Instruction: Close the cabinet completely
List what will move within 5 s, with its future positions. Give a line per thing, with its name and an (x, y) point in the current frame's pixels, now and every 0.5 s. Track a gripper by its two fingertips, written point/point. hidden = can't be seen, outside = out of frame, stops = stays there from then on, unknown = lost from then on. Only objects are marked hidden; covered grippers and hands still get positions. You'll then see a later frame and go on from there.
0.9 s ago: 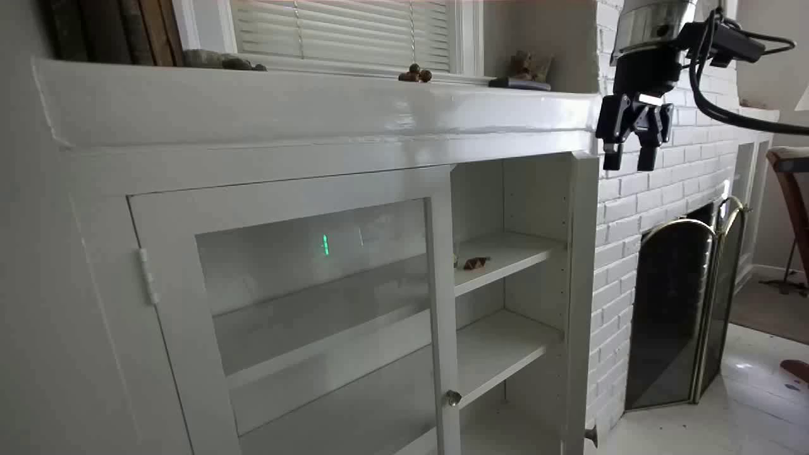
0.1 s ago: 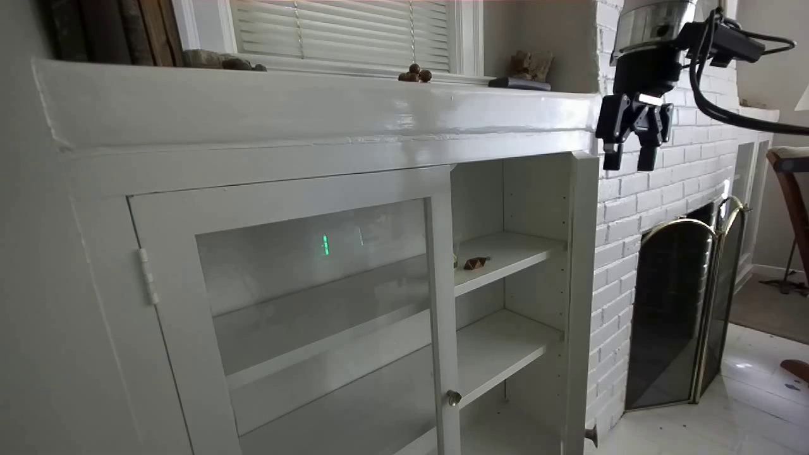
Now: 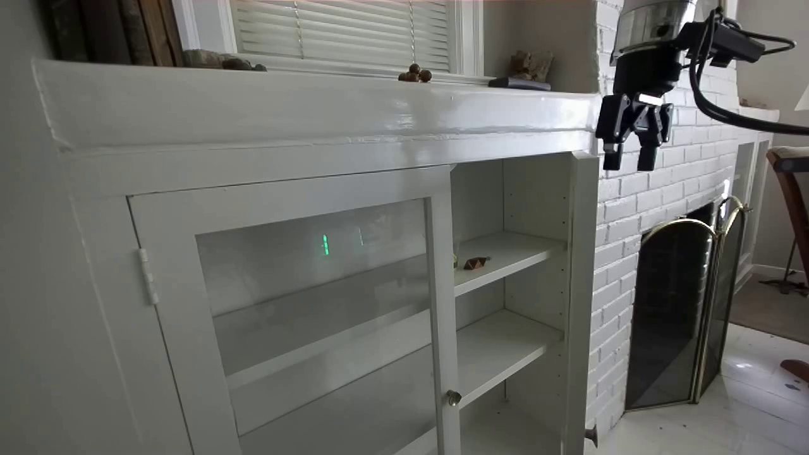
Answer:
white glass-paned cabinet door: (579, 318) (579, 318) (579, 318) (565, 321) (545, 323) (532, 324) (519, 322) stops
gripper: (645, 170)/(613, 170) (644, 170)/(614, 171) (621, 182)/(612, 185) (583, 181)/(585, 189) (552, 180)/(545, 188) (529, 180)/(513, 186) (511, 179)/(489, 184) (519, 199)/(491, 203) (557, 207)/(520, 210) (570, 155)/(527, 156) (537, 105)/(493, 100)

